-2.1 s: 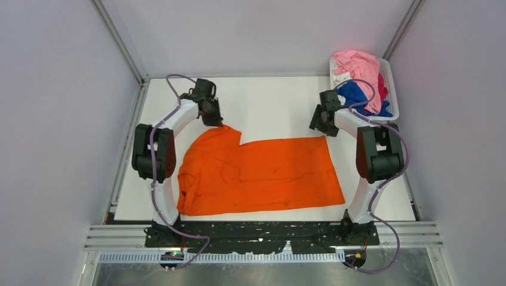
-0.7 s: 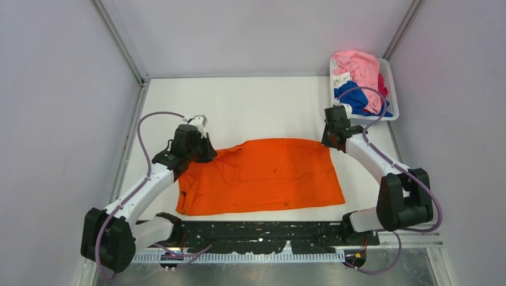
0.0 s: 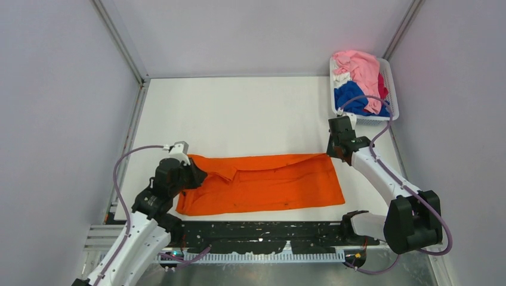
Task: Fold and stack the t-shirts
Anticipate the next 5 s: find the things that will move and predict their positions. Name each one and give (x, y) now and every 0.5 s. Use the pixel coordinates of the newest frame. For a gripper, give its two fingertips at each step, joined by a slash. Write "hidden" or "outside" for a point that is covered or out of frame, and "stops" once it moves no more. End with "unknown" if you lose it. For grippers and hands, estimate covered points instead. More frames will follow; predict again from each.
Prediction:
orange t-shirt: (261, 184) (261, 185) (262, 183) (268, 169) (265, 150) (261, 144) (261, 144) (261, 144) (261, 145) (261, 145) (261, 135)
robot's left gripper: (205, 173)/(205, 173) (199, 195)/(215, 190) (214, 183)/(231, 175) (225, 150)/(239, 137) (254, 101)/(263, 86) (266, 99)/(274, 84) (236, 111)/(252, 109) (221, 204)/(236, 203) (237, 204)/(238, 204) (238, 205)/(239, 205) (243, 159)/(244, 158)
robot's right gripper: (334, 152)/(335, 152) (326, 157)/(349, 162) (292, 152)/(313, 152) (291, 159)/(312, 160) (265, 177)/(283, 174) (256, 183)/(274, 177) (276, 186)/(294, 184) (282, 204)/(295, 201) (283, 203)/(284, 203) (283, 207)/(284, 207) (282, 160)/(283, 160)

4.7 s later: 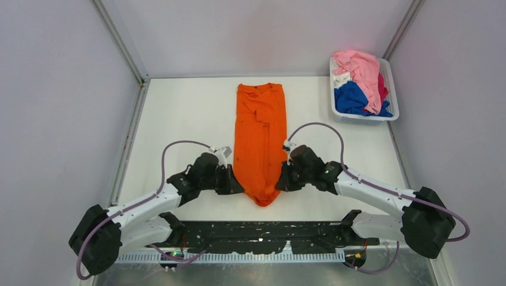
orange t-shirt: (261, 142) (261, 130) (261, 125) (261, 124) (260, 126) (260, 130) (259, 135) (257, 143) (256, 139) (256, 135) (256, 129)
robot's left gripper: (242, 189)/(243, 189) (243, 141)/(243, 141) (242, 127)/(242, 127) (232, 126)/(248, 121) (225, 167)/(241, 162) (237, 163)/(241, 162) (236, 171)/(237, 171) (234, 194)/(234, 194) (232, 148)/(232, 148) (234, 118)/(235, 117) (229, 111)/(245, 104)
robot's right gripper: (278, 188)/(278, 188) (282, 148)/(283, 148) (281, 132)/(282, 132) (277, 127)/(295, 130) (279, 160)/(297, 161) (280, 162)/(284, 162) (281, 169)/(282, 169) (282, 195)/(283, 195) (279, 141)/(280, 141) (279, 119)/(280, 119) (270, 102)/(285, 107)

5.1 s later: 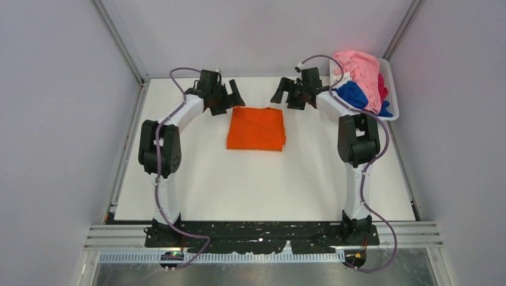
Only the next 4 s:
orange t-shirt: (256, 129) (256, 129) (255, 128) (206, 113) (184, 102) (174, 100) (171, 100) stops
robot's left gripper: (227, 112)/(245, 105) (228, 126)/(241, 121) (232, 125)/(233, 124) (191, 106)/(191, 106) (163, 90)/(164, 90) (147, 86)/(163, 82) (149, 75)/(171, 67) (192, 120)/(215, 116) (189, 146)/(212, 142)
robot's right gripper: (271, 102)/(286, 106) (282, 114)/(299, 117) (285, 115)/(303, 116) (298, 121)/(318, 122) (301, 120)/(322, 121) (303, 120)/(324, 122) (305, 124)/(327, 126) (315, 135)/(337, 138) (322, 142)/(343, 146)

